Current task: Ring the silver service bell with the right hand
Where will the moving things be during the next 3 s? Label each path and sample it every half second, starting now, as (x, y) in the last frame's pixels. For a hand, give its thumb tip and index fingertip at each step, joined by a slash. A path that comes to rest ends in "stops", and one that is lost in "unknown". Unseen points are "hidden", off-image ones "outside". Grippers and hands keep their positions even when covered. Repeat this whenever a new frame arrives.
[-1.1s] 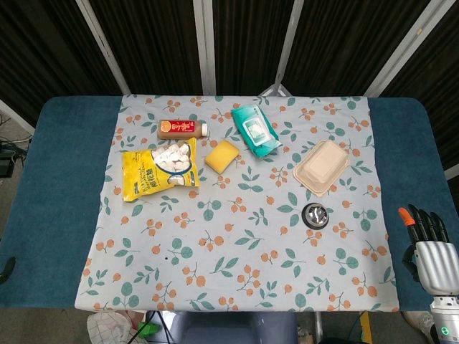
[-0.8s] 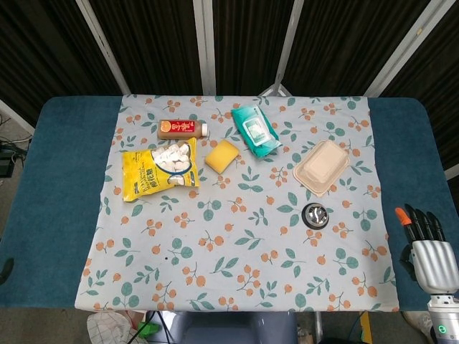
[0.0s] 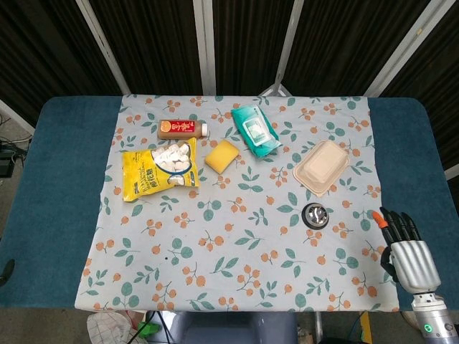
right robot hand: (389, 249)/(374, 214) (347, 226)/(331, 195) (317, 214)/(303, 188) (306, 209)/(293, 187) (305, 211)/(291, 190) (309, 211)/(293, 186) (364, 231)/(346, 198)

